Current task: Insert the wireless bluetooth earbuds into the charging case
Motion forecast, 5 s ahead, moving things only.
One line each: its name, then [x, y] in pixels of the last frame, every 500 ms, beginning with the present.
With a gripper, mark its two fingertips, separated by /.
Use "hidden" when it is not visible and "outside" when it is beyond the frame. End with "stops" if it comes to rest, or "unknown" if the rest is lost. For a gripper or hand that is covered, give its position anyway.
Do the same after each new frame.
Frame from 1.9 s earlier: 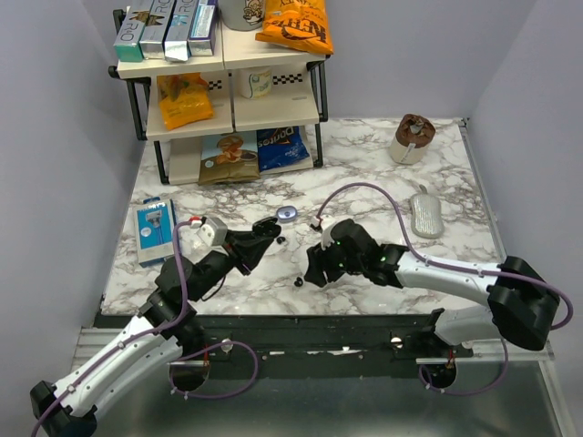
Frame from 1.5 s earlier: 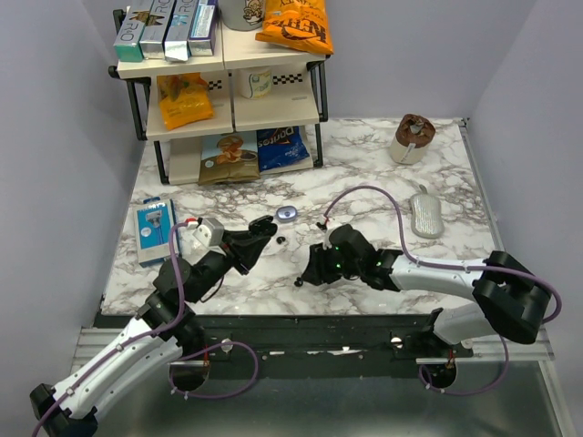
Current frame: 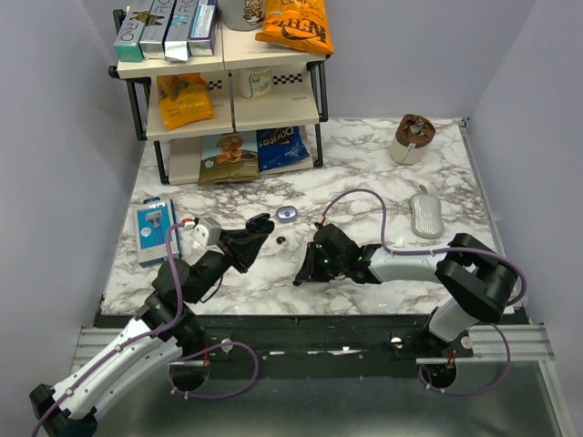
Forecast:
black charging case: [260, 223] [261, 223] [261, 224] [284, 214] [326, 226] [331, 243] [333, 252] [331, 252] [331, 252] hidden hidden
black earbud: [297, 282] [296, 280] [300, 265] [348, 225] [351, 234] hidden hidden hidden hidden hidden hidden
robot's left gripper: [262, 229]/[268, 233] [262, 230]/[268, 234] [263, 230]/[269, 234] [285, 219]/[290, 223] [324, 229]/[324, 235] [329, 242]/[328, 248] [331, 257]/[330, 263] stops
robot's right gripper: [297, 278]/[301, 278] [300, 279]/[300, 279] [304, 261]/[304, 261] [352, 219]/[352, 219] [354, 228]/[354, 228] [346, 233]/[346, 233] [336, 242]/[336, 242] [331, 244]/[331, 244] stops

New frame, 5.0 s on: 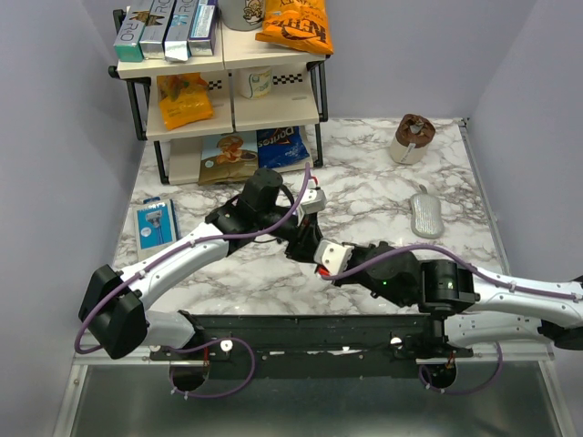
black charging case: hidden hidden [333, 249] hidden [334, 249] [334, 246] [311, 234] [269, 220] [257, 221] stops
robot's left gripper: [332, 255]/[331, 262] [335, 252]/[334, 258] [335, 251]/[334, 257] [335, 251]/[334, 258] [335, 252]/[334, 258] [334, 252]/[333, 258] [310, 237]/[312, 244] [265, 222]/[271, 227] [256, 227]/[262, 230] stops
robot's right gripper: [328, 247]/[328, 247] [330, 243]/[330, 243] [334, 242]/[336, 239] [331, 245]/[335, 237] [328, 247]/[336, 231] [358, 218]/[361, 214] [357, 206]/[371, 202] [301, 231]/[309, 229] [281, 232]/[290, 230] [281, 235]/[289, 235] [282, 235]/[287, 235]

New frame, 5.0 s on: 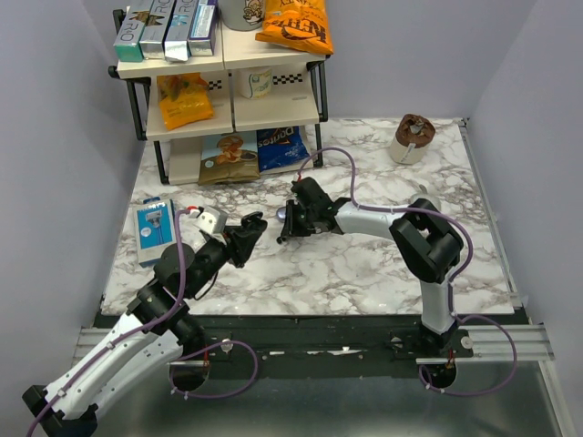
black charging case: [254, 221] [254, 221] [254, 221] [269, 216] [284, 211] [300, 206] [321, 200] [330, 202] [332, 204] stops
black earbud: [281, 240] [281, 240] [279, 241] [304, 232] [328, 224] [353, 215] [348, 208] [342, 204] hidden hidden hidden
robot's left gripper: [255, 227]/[262, 231] [256, 227]/[262, 231] [256, 227]/[262, 231] [257, 228]/[263, 231] [270, 226]/[276, 229] [299, 212]/[305, 217] [323, 204]/[328, 209] [332, 206]/[337, 212] [334, 208]/[339, 214] stops
robot's right gripper: [282, 235]/[287, 235] [281, 237]/[286, 237] [281, 240]/[282, 240] [300, 251]/[301, 251] [330, 222]/[331, 222] [359, 211]/[360, 210] [354, 204]/[355, 203] [346, 201]/[347, 200] [343, 200]/[345, 199] [346, 201]/[348, 200] [346, 205]/[347, 204]

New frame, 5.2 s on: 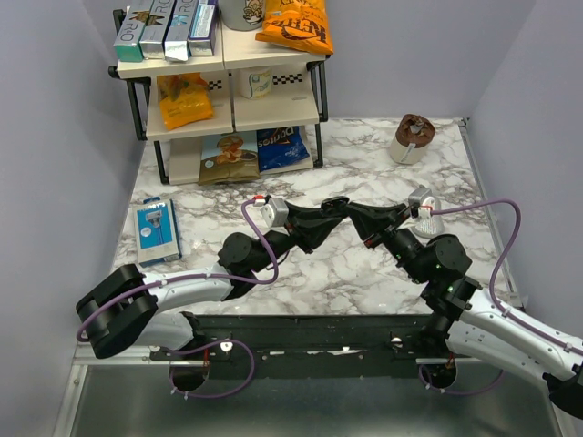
black charging case: [335, 207] [335, 207] [334, 206] [328, 206] [319, 219] [329, 239] stops
robot's left gripper: [337, 209]/[341, 215] [336, 209]/[341, 215] [336, 209]/[341, 215] [332, 207]/[336, 213] [321, 224]/[323, 232] [329, 240]/[328, 248] [328, 245]/[328, 252] stops
robot's right gripper: [346, 205]/[347, 205] [344, 208]/[349, 204] [344, 212]/[352, 205] [352, 209]/[362, 202] [355, 208]/[365, 197] [337, 234]/[340, 226] [333, 239]/[336, 232] [320, 247]/[321, 242] [321, 243]/[324, 238] stops

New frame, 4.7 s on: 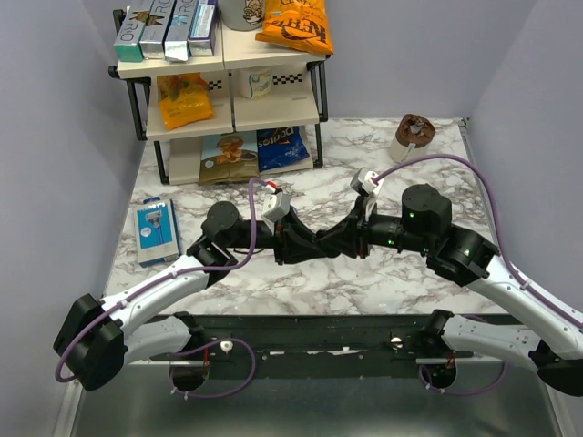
black charging case: [327, 243] [326, 243] [327, 242] [327, 241] [326, 236] [328, 234] [331, 242] [330, 239] [329, 233] [337, 226] [330, 224]
robot's left gripper: [328, 246]/[327, 253] [327, 245]/[327, 253] [326, 244]/[326, 251] [327, 242]/[327, 249] [327, 238]/[328, 245] [326, 237]/[327, 244] [329, 244]/[329, 252] [328, 238]/[330, 246] [329, 232]/[333, 236] [337, 225]/[342, 226] [324, 226]/[336, 227]
robot's right gripper: [321, 239]/[324, 234] [322, 238]/[322, 238] [322, 239]/[322, 239] [325, 236]/[325, 236] [323, 242]/[328, 232] [345, 211]/[353, 204] [332, 217]/[340, 212] [328, 227]/[335, 221] [348, 216]/[363, 212] [354, 220]/[370, 216] [355, 222]/[371, 218]

